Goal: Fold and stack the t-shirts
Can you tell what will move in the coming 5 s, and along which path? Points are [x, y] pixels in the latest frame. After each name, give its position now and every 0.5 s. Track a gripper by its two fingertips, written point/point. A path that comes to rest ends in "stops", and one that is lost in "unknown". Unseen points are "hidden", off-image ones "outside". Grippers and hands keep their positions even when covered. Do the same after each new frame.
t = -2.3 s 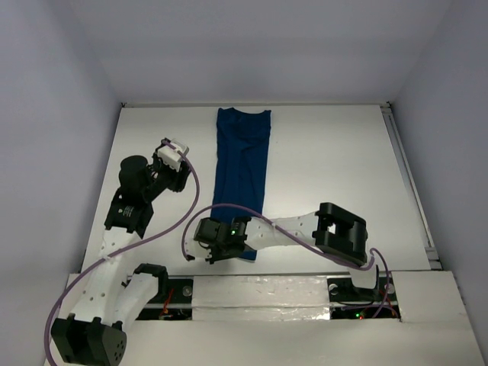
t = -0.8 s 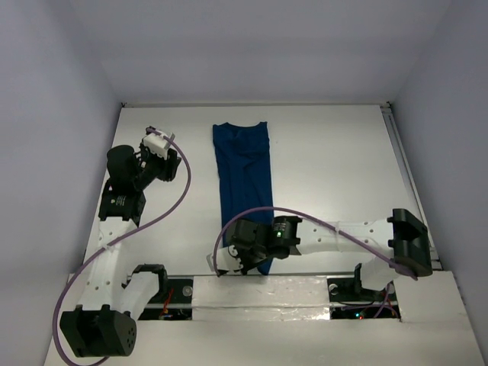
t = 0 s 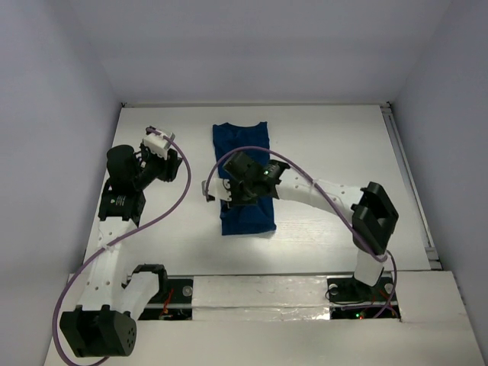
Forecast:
dark blue t-shirt: [245, 180] [245, 175] [244, 173] [244, 173] [244, 173] [244, 173] [244, 173] [244, 173] [244, 172] stops
robot's right gripper: [240, 200]/[239, 198] [238, 180]/[238, 178] [237, 174]/[237, 172] [239, 175]/[239, 165] [245, 175]/[246, 163] [250, 189]/[251, 179] [251, 194]/[252, 184] [252, 195]/[253, 193] [253, 187]/[253, 187] [257, 178]/[257, 178] [264, 173]/[264, 173]

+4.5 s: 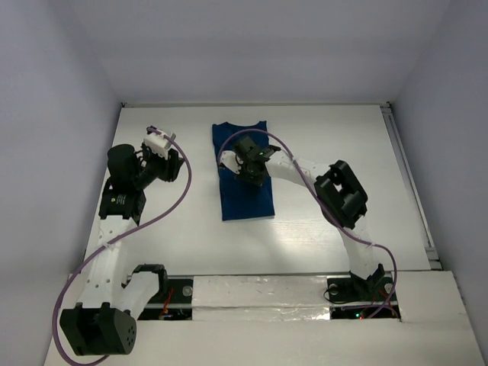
robot's right gripper: [257, 178]/[257, 178] [264, 173]/[264, 173] [274, 168]/[274, 168] [275, 167]/[278, 163] [281, 155]/[281, 155] [276, 170]/[277, 167] [282, 151]/[286, 143] [261, 219]/[262, 206] [267, 222]/[267, 208] [265, 215]/[264, 202] [259, 205]/[259, 204]

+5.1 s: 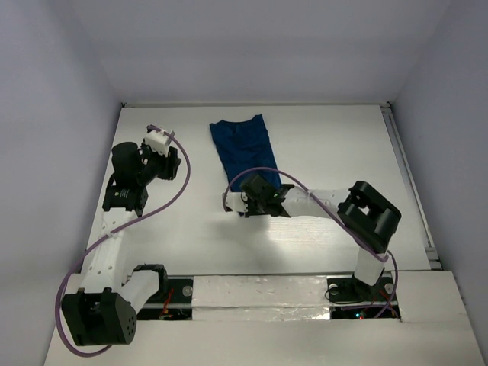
dark blue t-shirt: [249, 165] [250, 172] [258, 187] [262, 196] [263, 197] [270, 200] [275, 209] [276, 214] [275, 216] [273, 214] [271, 213]
robot's left gripper: [169, 154]/[180, 158] [178, 156]/[187, 161] [195, 146]/[202, 150] [239, 170]/[239, 170] [240, 177]/[241, 178] [250, 186]/[251, 186] [257, 200]/[258, 201] [262, 214]/[262, 215] [262, 221]/[262, 222] [262, 223]/[263, 224] [261, 214]/[261, 215]
robot's right gripper: [258, 204]/[258, 204] [265, 205]/[265, 205] [276, 224]/[276, 224] [279, 231]/[279, 231] [279, 230]/[279, 230] [279, 228]/[279, 228] [280, 221]/[280, 221] [275, 210]/[275, 210] [273, 203]/[273, 203] [270, 195]/[270, 195] [264, 191]/[264, 191]

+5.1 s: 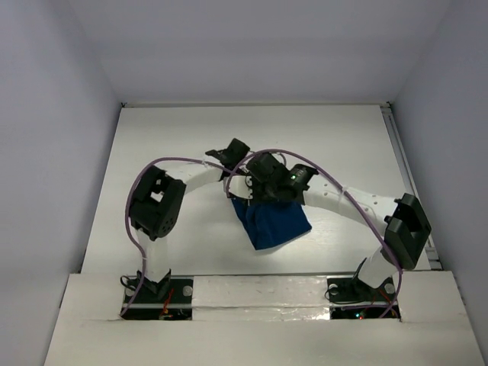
robot's left gripper: [261, 207]/[261, 208] [242, 162]/[243, 163] [225, 160]/[226, 161] [223, 162]/[224, 163] [225, 168]/[226, 169] [236, 188]/[236, 189] [245, 185]/[246, 186] [248, 188]/[249, 189] [246, 190]/[250, 192] [243, 182]/[246, 185] [247, 185]/[247, 185]
robot's right gripper: [262, 189]/[262, 189] [260, 189]/[260, 189] [256, 185]/[256, 183] [262, 177]/[265, 163] [283, 152]/[284, 151] [276, 177]/[280, 169] [272, 181]/[276, 173] [274, 183]/[277, 178] [275, 182]/[276, 180] [275, 181]/[275, 181] [281, 184]/[281, 184]

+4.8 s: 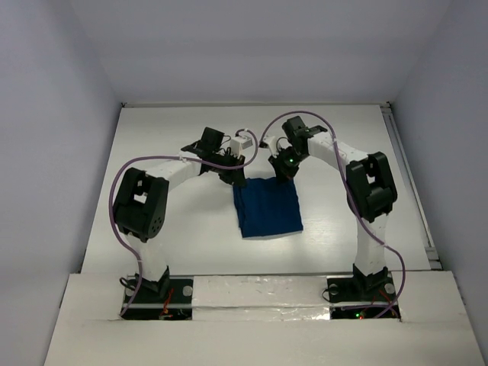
dark blue t-shirt: [268, 207] [268, 207] [269, 207] [270, 207] [271, 207] [272, 205] [274, 203] [279, 200] stops
robot's left gripper: [246, 184]/[247, 184] [248, 186]/[248, 186] [254, 186]/[254, 186] [256, 184]/[257, 184] [258, 183]/[258, 184] [254, 184]/[255, 185] [255, 180]/[257, 181] [250, 158]/[252, 160] [252, 161]/[253, 161] [269, 174]/[269, 175] [271, 191]/[272, 192]
robot's right gripper: [277, 183]/[277, 183] [283, 179]/[283, 179] [287, 181]/[287, 181] [291, 182]/[291, 182] [294, 184]/[294, 184] [292, 190]/[293, 188] [299, 184]/[300, 183] [306, 179]/[307, 178] [311, 174]/[314, 171] [304, 167]/[304, 167] [301, 173]/[301, 173]

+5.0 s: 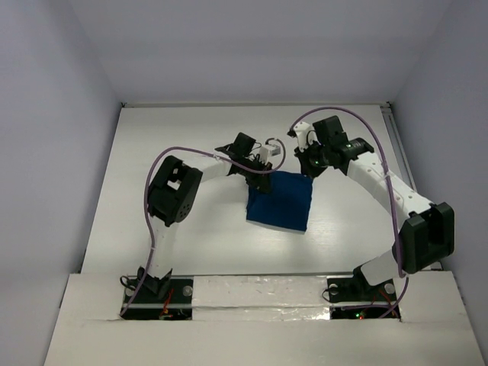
dark blue t-shirt: [279, 200] [279, 199] [279, 199] [279, 199] [283, 202] [268, 190] [244, 172] [185, 146] [157, 142] [150, 141] [149, 140]
robot's left gripper: [271, 192]/[272, 193] [266, 181]/[269, 184] [249, 183]/[258, 189] [250, 190]/[260, 194] [266, 193]/[273, 197] [265, 197]/[267, 198] [231, 174]/[233, 174] [176, 144]/[179, 145] [141, 142]/[144, 143] [125, 130]/[143, 137] [121, 101]/[142, 106]
robot's right gripper: [301, 172]/[301, 172] [290, 187]/[291, 186] [286, 197]/[286, 197] [285, 198]/[285, 198] [283, 201]/[283, 201] [284, 193]/[284, 193] [300, 171]/[300, 171] [302, 178]/[302, 178] stops

